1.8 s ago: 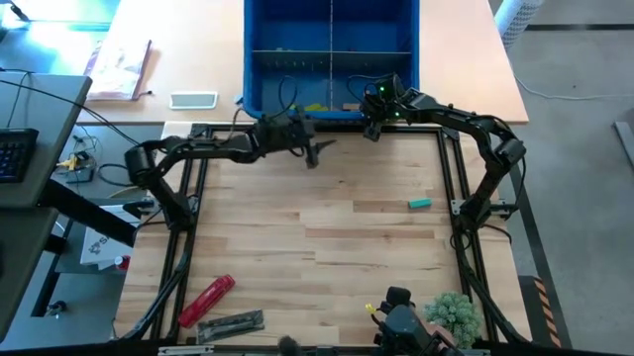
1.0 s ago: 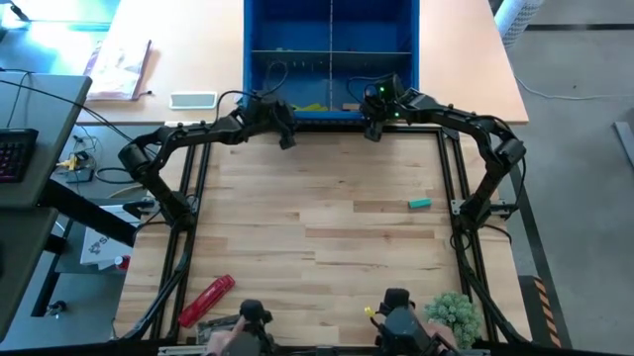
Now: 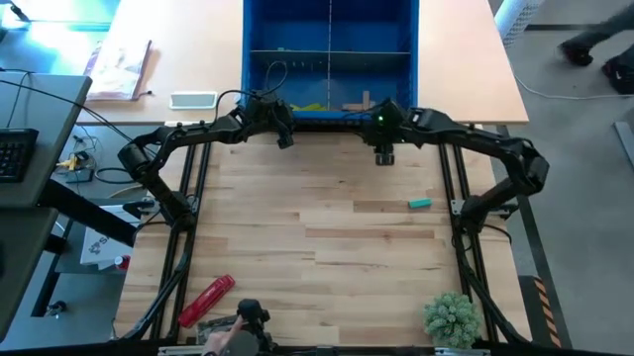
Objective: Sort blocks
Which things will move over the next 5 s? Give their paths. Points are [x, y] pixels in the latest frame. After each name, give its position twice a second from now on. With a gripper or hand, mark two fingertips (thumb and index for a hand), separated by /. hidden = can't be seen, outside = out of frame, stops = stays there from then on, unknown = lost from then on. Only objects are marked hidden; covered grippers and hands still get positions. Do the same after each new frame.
teal block: [420, 203] [420, 203] [420, 203] [420, 203] [414, 200] [355, 147] [314, 82] [311, 47] hidden hidden hidden
hand on the right: outside outside outside outside outside [361, 354]/[367, 348] [346, 319]/[349, 305] [337, 284]/[341, 254] [339, 277]/[345, 238] [343, 277]/[349, 237] [349, 283]/[354, 241]
robot's right gripper: [370, 142]/[371, 130] [406, 206]/[407, 196] [417, 211]/[416, 200] [417, 212]/[416, 201] [416, 208]/[415, 203] [347, 170]/[346, 165] [306, 82]/[308, 76] [304, 38]/[307, 32] [310, 39]/[313, 35] [312, 39]/[317, 34] [313, 39]/[321, 30]

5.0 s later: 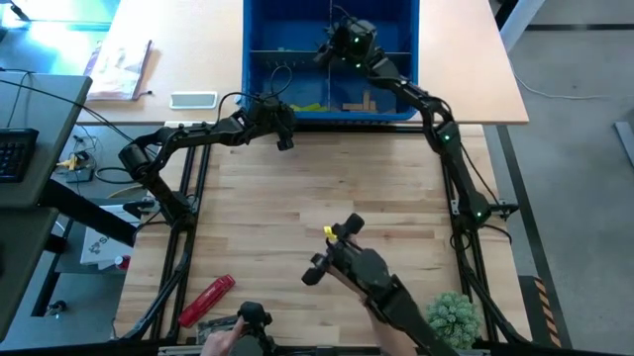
hand on the right: [349, 283]/[354, 241] [422, 333]/[424, 310] [414, 346]/[418, 323] [405, 353]/[409, 332] [400, 345]/[402, 323] [398, 337]/[398, 312] [396, 335]/[396, 311] [394, 337]/[394, 316] [396, 340]/[397, 317] [393, 339]/[396, 319] [389, 336]/[393, 319]
robot's left gripper: [292, 110]/[296, 124] [292, 111]/[296, 124] [292, 111]/[296, 124] [292, 111]/[296, 124] [292, 111]/[297, 124] [292, 111]/[296, 124] [294, 112]/[297, 125] [293, 107]/[297, 120] [292, 101]/[297, 115] stops
robot's right gripper: [313, 39]/[321, 30] [357, 81]/[360, 68] [369, 131]/[371, 119] [367, 124]/[369, 112] [359, 122]/[361, 110] [356, 122]/[358, 110] [358, 124]/[359, 114] [360, 120]/[360, 118] stops

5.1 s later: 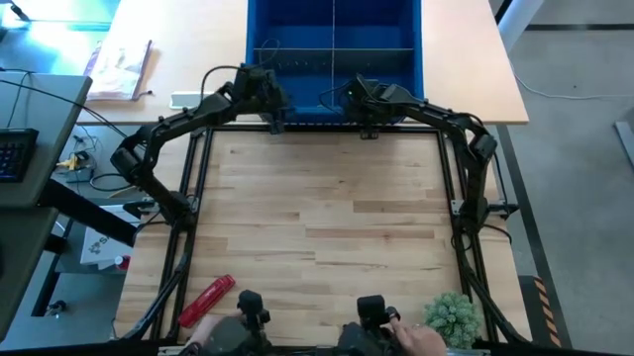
blue divided bin: [333, 54] [333, 55] [333, 55] [333, 56] [334, 58] [336, 61] [338, 74] [338, 80] [338, 82] [337, 87] [336, 90]
hand on the left: [236, 334]/[241, 313] [237, 333]/[241, 311] [239, 335]/[244, 313] [235, 333]/[241, 310] [233, 333]/[238, 310] [232, 342]/[237, 323] [231, 353]/[234, 338] outside [235, 354]/[236, 337] [230, 354]/[231, 345] [216, 342]/[213, 333]
hand on the right: [389, 335]/[392, 317] [390, 326]/[396, 312] [407, 338]/[411, 317] [423, 333]/[426, 313] [436, 333]/[439, 314] [439, 350]/[444, 335] outside outside [420, 354]/[427, 346] outside outside
robot's left gripper: [294, 99]/[295, 108] [292, 103]/[294, 112] [294, 110]/[295, 118] [286, 113]/[288, 121] [288, 114]/[288, 118] [288, 107]/[288, 110] [286, 128]/[286, 132] [276, 137]/[277, 147] [288, 104]/[291, 117] [286, 124]/[288, 135] [278, 127]/[281, 139]
robot's right gripper: [360, 117]/[360, 114] [358, 121]/[358, 117] [366, 127]/[367, 115] [382, 126]/[384, 115] [386, 120]/[388, 114] [388, 115]/[389, 111] [391, 139]/[392, 133] [389, 154]/[391, 143] [370, 132]/[373, 120] [364, 137]/[366, 126] [356, 140]/[358, 128]

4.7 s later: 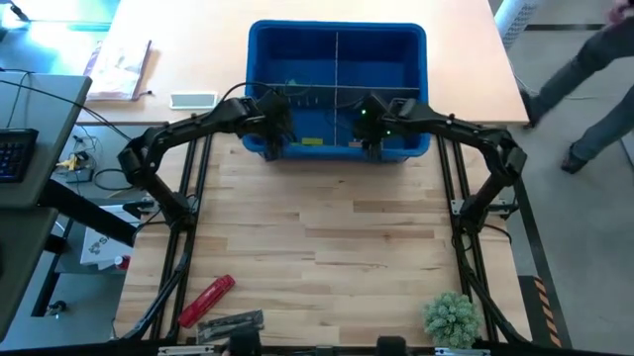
hand on the left: [228, 354]/[228, 349] [208, 333]/[203, 322] [188, 312]/[178, 295] [172, 290]/[158, 268] [172, 265]/[158, 240] [177, 267]/[163, 244] [174, 277]/[159, 255] [145, 310]/[129, 284] outside outside outside
robot's left gripper: [279, 128]/[281, 139] [275, 120]/[279, 131] [214, 66]/[226, 71] [194, 58]/[199, 61] [181, 40]/[183, 40] [202, 38]/[203, 38] [198, 22]/[198, 22] [169, 18]/[170, 18] [197, 28]/[198, 28] [187, 47]/[187, 47] [133, 60]/[133, 60]

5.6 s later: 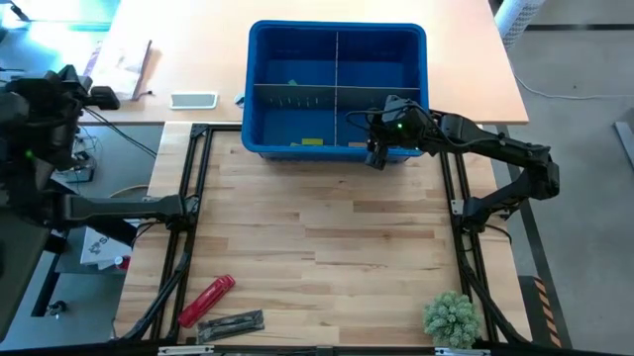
robot's left gripper: [71, 64]/[71, 64] [95, 60]/[95, 60] [77, 37]/[77, 37] [117, 55]/[117, 55] [150, 99]/[150, 99] [133, 95]/[133, 95] [138, 111]/[138, 111] [139, 111]/[139, 111] [139, 114]/[139, 114] [141, 118]/[141, 118] [124, 99]/[124, 99]
robot's right gripper: [359, 137]/[363, 124] [355, 136]/[360, 122] [342, 120]/[347, 106] [351, 100]/[358, 87] [353, 95]/[362, 84] [342, 81]/[351, 74] [309, 113]/[316, 104] [307, 122]/[313, 113] stops

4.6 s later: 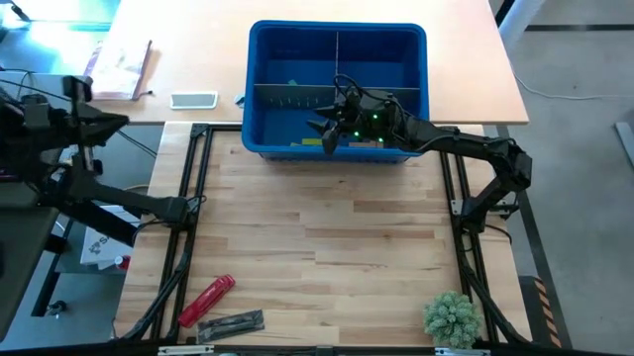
robot's left gripper: [134, 118]/[134, 118] [112, 85]/[112, 85] [80, 70]/[80, 70] [65, 68]/[65, 68] [74, 61]/[74, 61] [75, 56]/[75, 56] [89, 66]/[89, 66] [98, 85]/[98, 85] [88, 100]/[88, 100] [82, 110]/[82, 110] [99, 91]/[99, 91]

